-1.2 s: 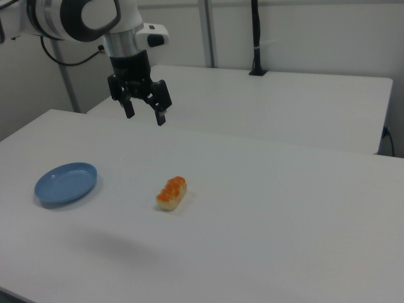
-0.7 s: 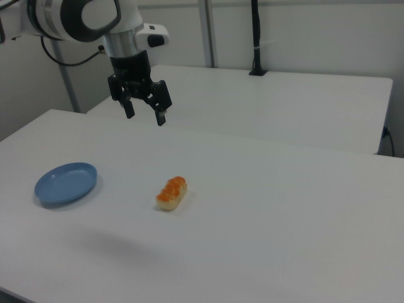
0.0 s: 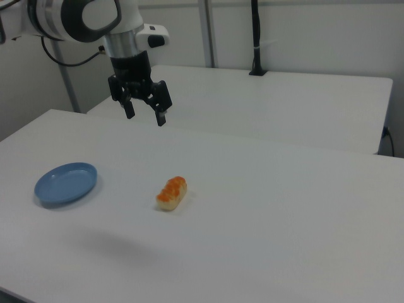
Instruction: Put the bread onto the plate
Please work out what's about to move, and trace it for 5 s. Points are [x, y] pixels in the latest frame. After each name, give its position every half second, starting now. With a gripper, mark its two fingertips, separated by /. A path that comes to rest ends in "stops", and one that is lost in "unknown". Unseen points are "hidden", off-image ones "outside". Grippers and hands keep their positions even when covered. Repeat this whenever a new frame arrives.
orange-topped bread: [172, 193] [172, 193] [172, 193] [172, 193] [171, 193] [169, 193] [156, 184] [122, 162] [98, 163] [79, 173] [66, 181]
gripper: [161, 124]/[133, 118] [161, 127]/[133, 120] [168, 142]/[140, 136] [177, 168]/[151, 164] [181, 179]/[156, 174] [180, 189]/[157, 185] [173, 192]/[166, 191] [141, 165]/[135, 164] [73, 156]/[67, 155] [61, 175]/[56, 172] [70, 181]/[64, 179]

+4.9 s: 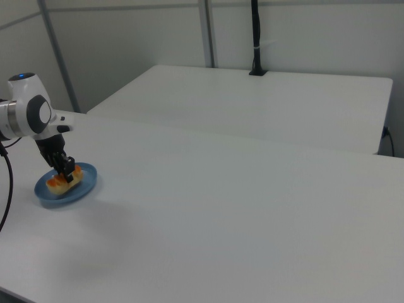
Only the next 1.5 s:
gripper: [69, 181]/[64, 178] [76, 180]/[61, 173] [91, 153]/[77, 145] [124, 121]/[108, 111]

